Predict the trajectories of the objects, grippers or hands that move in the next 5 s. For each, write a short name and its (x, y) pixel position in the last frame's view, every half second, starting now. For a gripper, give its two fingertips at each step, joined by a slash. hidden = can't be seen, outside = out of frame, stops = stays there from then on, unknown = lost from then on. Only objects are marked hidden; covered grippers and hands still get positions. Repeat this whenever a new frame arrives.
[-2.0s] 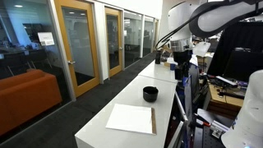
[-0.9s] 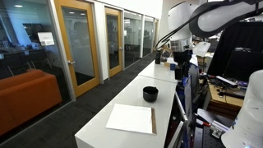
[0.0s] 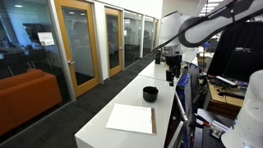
gripper: (177, 77)/(172, 85) (161, 78)/(156, 85) (155, 77)/(151, 83) (155, 82)/(151, 88) (155, 85)/(151, 92) (151, 84)/(146, 90) (151, 85)/(146, 91) (152, 89)/(148, 96) (156, 91)/(152, 98) (157, 92)/(153, 99) (156, 93)/(154, 99)

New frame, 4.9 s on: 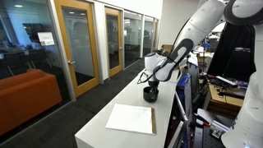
black mug: (151, 94) (155, 93) (157, 93) (154, 88) (147, 84) (143, 85) (147, 90) (151, 102) (151, 110) (147, 113) (148, 117)
gripper: (156, 93)/(154, 99) (155, 95)/(154, 97) (155, 95)/(155, 96) (153, 92)/(153, 93) (144, 85)/(144, 86) (140, 88)/(139, 88) (145, 93)/(145, 93) (151, 106)/(151, 107) (153, 115)/(153, 115) (149, 118)/(149, 119) (150, 123)/(150, 123)

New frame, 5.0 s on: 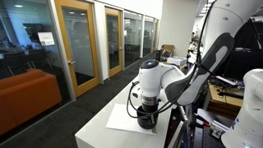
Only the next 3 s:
gripper: (150, 123)/(150, 123) (149, 121)/(149, 121) (149, 116)/(151, 122) (143, 104)/(146, 116) (141, 84)/(140, 94) (151, 78)/(146, 85) (152, 80)/(147, 86)

